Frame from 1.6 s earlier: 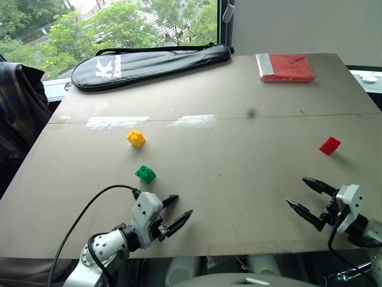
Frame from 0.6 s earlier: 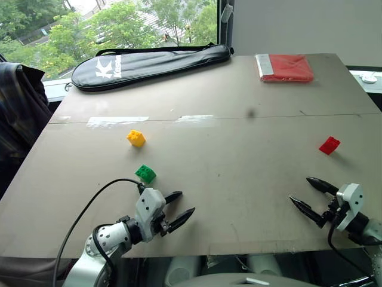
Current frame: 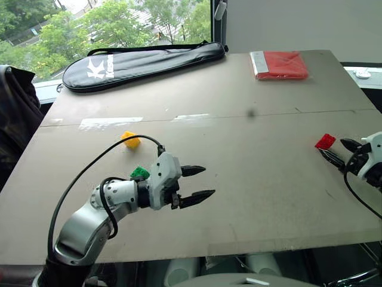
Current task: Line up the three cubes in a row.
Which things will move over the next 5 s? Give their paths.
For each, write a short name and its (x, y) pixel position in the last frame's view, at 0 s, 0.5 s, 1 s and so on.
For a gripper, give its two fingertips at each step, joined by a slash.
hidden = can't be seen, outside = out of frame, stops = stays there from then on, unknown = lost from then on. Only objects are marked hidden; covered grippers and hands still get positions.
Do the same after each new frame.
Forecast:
red cube: (325, 142) (308, 154) (290, 165) (275, 167) (266, 166) (266, 166) (265, 166) (266, 166) (267, 166) stops
green cube: (141, 176) (140, 176) (140, 176) (138, 176) (138, 176) (138, 176) (138, 176) (139, 176) (141, 175) (144, 172) (151, 170)
left gripper: (206, 169)/(215, 191) (202, 172)/(211, 194) (199, 175)/(206, 198) (196, 179)/(203, 202) (194, 181)/(203, 204) (197, 177)/(205, 201) (199, 175)/(207, 199) (170, 169)/(183, 187) (131, 162)/(150, 172) (131, 168)/(149, 175) (145, 170)/(160, 173)
right gripper: (340, 140)/(319, 149) (316, 149)/(302, 161) (291, 157)/(285, 172) (270, 159)/(269, 176) (258, 159)/(261, 177) (261, 154)/(267, 180) (265, 149)/(269, 174) (277, 150)/(281, 177) (291, 156)/(295, 187) (283, 168)/(287, 204) (283, 166)/(285, 202)

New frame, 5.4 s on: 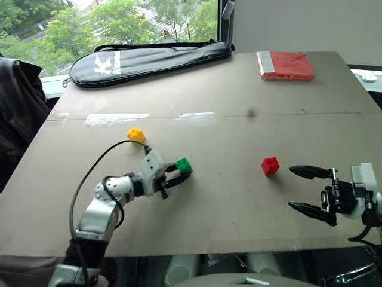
red cube: (270, 166) (267, 165) (266, 164) (266, 163) (264, 163) (263, 163) (267, 164) stops
green cube: (183, 167) (229, 167) (241, 168) stops
yellow cube: (136, 136) (132, 138) (132, 138) (132, 138) (129, 139) (128, 139) (133, 136) (135, 135) (134, 136) (192, 151) (217, 169)
left gripper: (178, 165)/(191, 173) (226, 164)/(234, 175) (238, 164)/(245, 176) (238, 162)/(245, 174) (237, 155)/(242, 178) (204, 161)/(214, 184) (159, 148)/(178, 161) (118, 136)/(144, 140) (129, 137)/(144, 139) (188, 150)/(198, 159) (214, 164)/(219, 178)
right gripper: (289, 168)/(286, 202) (300, 173)/(291, 203) (303, 176)/(292, 203) (304, 172)/(292, 199) (303, 170)/(291, 198) (296, 166)/(285, 194) (291, 160)/(281, 189) (285, 157)/(276, 187) (285, 159)/(276, 190) (289, 166)/(280, 197) (292, 173)/(282, 203)

